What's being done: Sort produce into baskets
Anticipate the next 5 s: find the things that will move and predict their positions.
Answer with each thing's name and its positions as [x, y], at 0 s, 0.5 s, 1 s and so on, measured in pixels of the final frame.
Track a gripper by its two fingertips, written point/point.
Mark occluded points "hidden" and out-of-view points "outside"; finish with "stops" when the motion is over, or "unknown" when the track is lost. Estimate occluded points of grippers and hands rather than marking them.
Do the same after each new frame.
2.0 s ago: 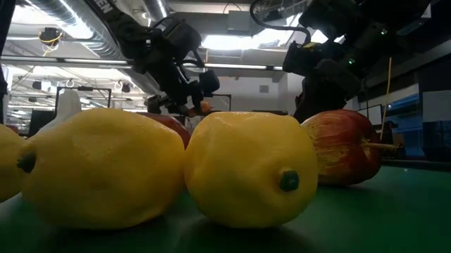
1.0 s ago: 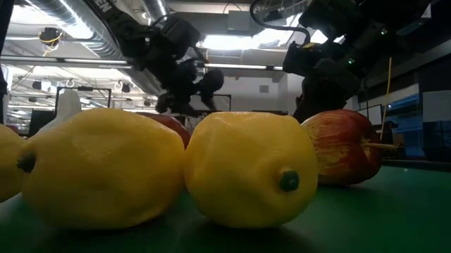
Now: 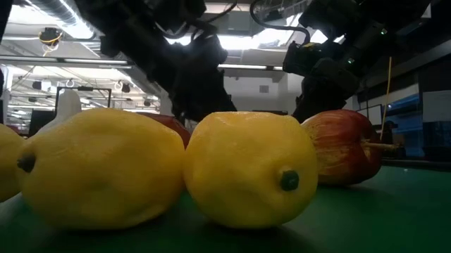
white garlic bulb: [69, 138] [54, 135] [44, 134] [51, 136] [56, 138] stops
robot's left gripper: [230, 131]/[241, 126] [227, 158]/[237, 158] [222, 163]/[230, 165] [234, 142]/[240, 141] [220, 94]/[227, 92] [212, 106]/[219, 104] [211, 120]/[219, 118] [213, 121]/[222, 119] [219, 113]/[235, 108] [203, 77]/[213, 70] [174, 79]/[178, 64]

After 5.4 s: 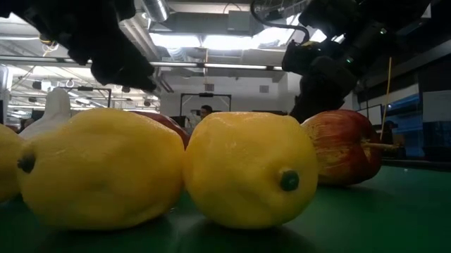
robot's left gripper: [155, 89]/[153, 74] [142, 124]/[135, 120] [142, 143]/[139, 144] [136, 151]/[140, 152] [136, 159]/[145, 162] [140, 157]/[152, 160] [142, 157]/[150, 159] [146, 154]/[152, 155] [139, 100]/[140, 91] outside outside

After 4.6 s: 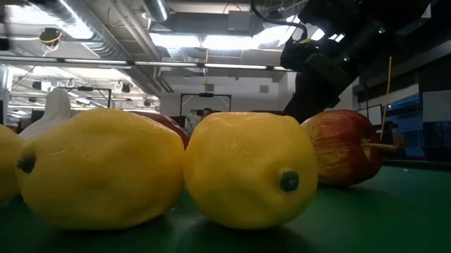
robot's left gripper: outside outside outside outside outside outside [124, 60]/[107, 24] [96, 80]/[66, 40] [92, 112]/[60, 87] [87, 112]/[50, 82] [90, 115]/[64, 94]

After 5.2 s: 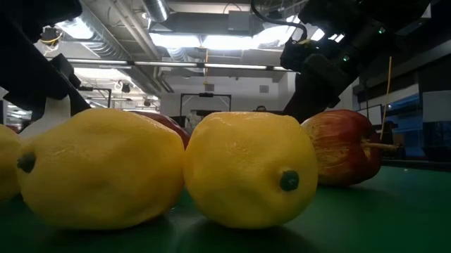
robot's left gripper: [89, 119]/[65, 99] [84, 116]/[68, 104] [76, 111]/[75, 110] [97, 70]/[97, 70] outside outside outside outside outside outside [205, 56]/[205, 38]

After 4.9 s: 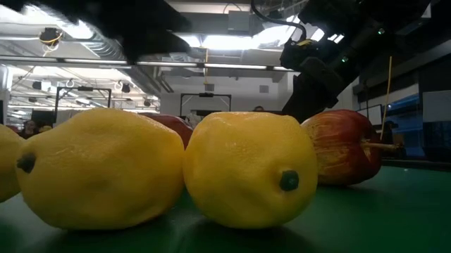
dark red apple: [155, 143] [155, 143] [155, 143] [155, 143] [155, 143] [155, 143] [155, 143] [155, 143] [152, 143] [148, 143] [145, 143]
robot's left gripper: [194, 49]/[193, 31] [258, 69]/[260, 56] [260, 76]/[259, 64] [258, 93]/[255, 81] [264, 147]/[260, 143] [249, 145]/[239, 140] [263, 139]/[259, 133] [268, 157]/[263, 152] [257, 179]/[251, 179] [247, 183]/[244, 183] [251, 136]/[249, 133]

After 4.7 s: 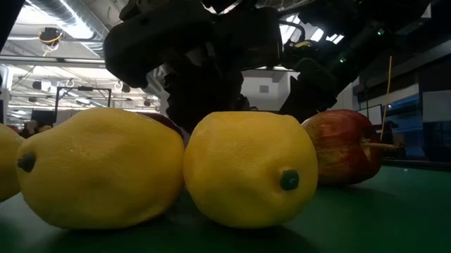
dark red apple: [148, 143] [142, 142] [149, 143] [149, 143] [149, 143] [149, 143] [149, 143] [149, 143] [153, 142] [158, 142] [159, 142]
robot's left gripper: [246, 183]/[244, 183] [228, 74]/[226, 69] outside outside outside [117, 17]/[123, 11] [156, 98]/[165, 98] [180, 132]/[188, 126] [185, 161]/[193, 160] [171, 168]/[180, 167] [166, 156]/[174, 155]

